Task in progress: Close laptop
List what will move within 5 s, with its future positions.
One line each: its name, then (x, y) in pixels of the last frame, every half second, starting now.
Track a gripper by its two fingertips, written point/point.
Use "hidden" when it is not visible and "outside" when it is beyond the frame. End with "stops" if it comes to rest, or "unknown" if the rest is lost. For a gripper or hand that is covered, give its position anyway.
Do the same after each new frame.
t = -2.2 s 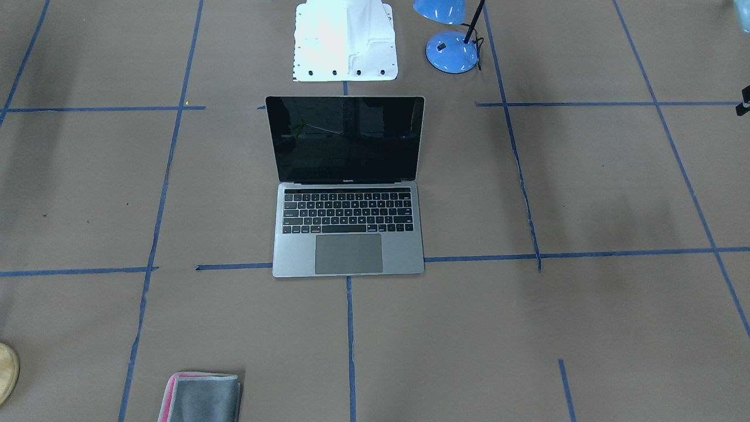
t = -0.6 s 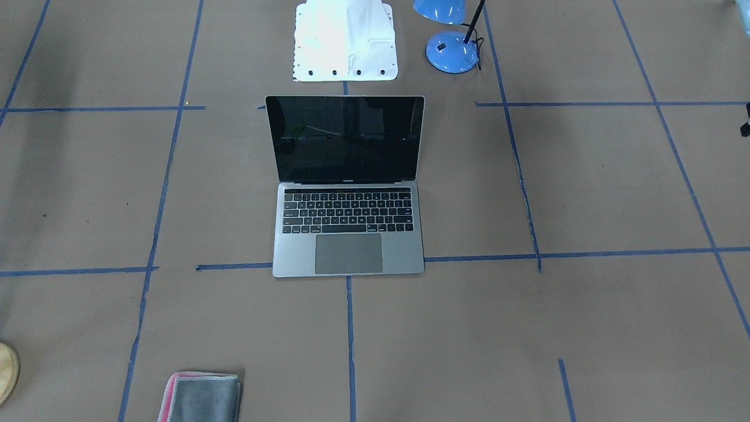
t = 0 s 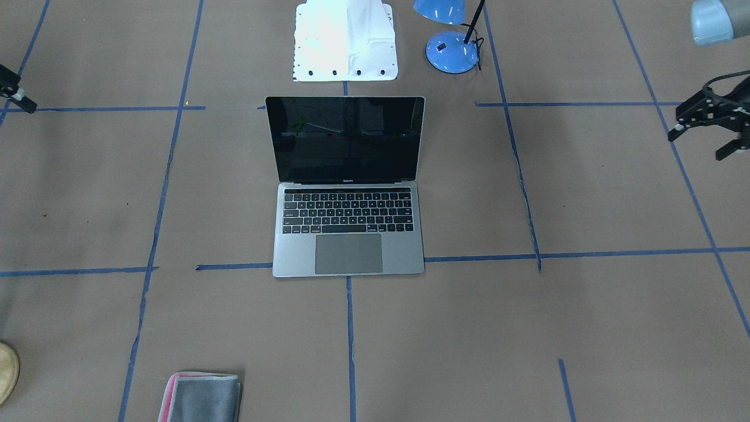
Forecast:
silver laptop: (347, 188) (347, 188) (347, 188) (347, 188) (347, 188) (347, 188) (347, 188) (347, 189) (347, 196) (347, 204) (347, 212)
robot's left gripper: (716, 155)/(672, 137) (608, 137)/(574, 118) (534, 116)/(506, 95) (469, 109)/(451, 95) (422, 102)/(422, 101) (399, 97)/(398, 97) (398, 101)/(398, 101) (409, 115)/(409, 115) (410, 125)/(410, 125) (411, 128)/(411, 128) (406, 134)/(405, 134)
robot's right gripper: (34, 112)/outside (136, 103)/(107, 122) (213, 83)/(187, 102) (257, 71)/(244, 83) (295, 72)/(295, 72) (295, 77)/(295, 77) (286, 93)/(286, 93) (287, 100)/(287, 100) (288, 110)/(288, 110) (283, 132)/(283, 132) (276, 148)/(276, 148)

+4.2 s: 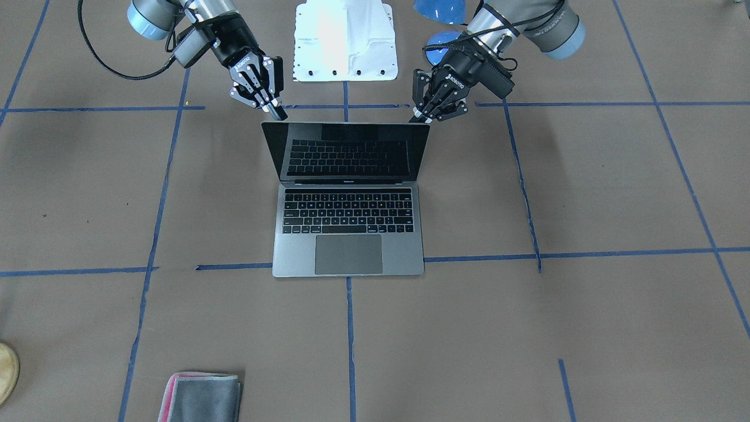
silver laptop: (347, 199) (347, 207) (347, 215) (347, 222) (348, 226) stops
robot's left gripper: (411, 126)/(411, 126) (410, 129)/(410, 129) (404, 143)/(404, 143) (407, 174)/(407, 174) (406, 198)/(406, 198) (408, 218)/(408, 218) (410, 212)/(407, 212) (463, 186)/(430, 185) (567, 156)/(524, 153) (705, 155)/(656, 146) outside/(744, 130)
robot's right gripper: (286, 117)/(286, 117) (279, 140)/(279, 140) (277, 152)/(277, 152) (283, 167)/(283, 167) (293, 194)/(293, 194) (293, 215)/(293, 215) (289, 213)/(276, 211) (266, 190)/(222, 187) (178, 186)/(130, 190) (34, 173)/outside outside

